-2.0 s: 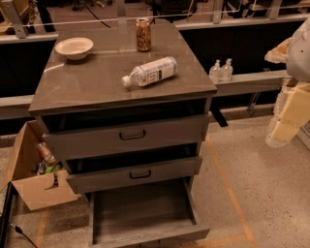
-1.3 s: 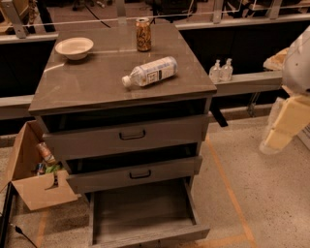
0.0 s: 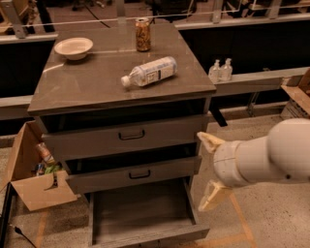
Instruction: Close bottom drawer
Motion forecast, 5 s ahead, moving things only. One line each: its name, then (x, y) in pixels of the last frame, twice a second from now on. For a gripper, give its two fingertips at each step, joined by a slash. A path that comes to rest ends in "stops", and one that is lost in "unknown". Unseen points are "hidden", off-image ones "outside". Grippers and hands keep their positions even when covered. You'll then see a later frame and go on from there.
white robot gripper with yellow fingers: (198, 134)/(201, 209) (201, 130)/(201, 205) (197, 140)/(197, 210) (189, 157)/(191, 220) (181, 167)/(187, 225) (174, 174)/(184, 227) (167, 181)/(182, 230) (169, 186)/(184, 232) (172, 190)/(185, 234) (172, 194)/(186, 236) (168, 198)/(183, 238)

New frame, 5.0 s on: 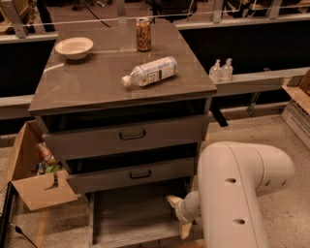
grey drawer with black handle: (144, 216) (144, 216) (144, 216) (143, 210) (141, 200) stops
white robot gripper with yellow fingers: (168, 198)/(183, 238) (168, 201)/(182, 237) (169, 209)/(181, 237) (171, 215)/(178, 231) (171, 213)/(174, 220) (171, 212)/(174, 217) (171, 211)/(174, 217) (172, 213)/(174, 218) stops

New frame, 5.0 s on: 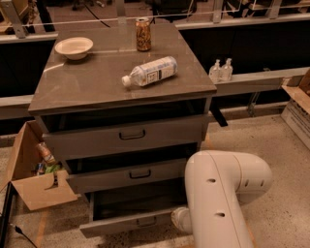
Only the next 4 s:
grey drawer with black handle: (141, 199) (140, 195) (139, 190) (138, 186) (138, 183) (138, 180) stops
white robot gripper with yellow fingers: (172, 214)/(174, 218) (173, 209)/(174, 214) (171, 203)/(173, 208) (170, 198)/(171, 202) (169, 195)/(170, 199) (167, 192)/(169, 197) (166, 192)/(168, 196) (168, 198)/(170, 202) (170, 204)/(171, 209)

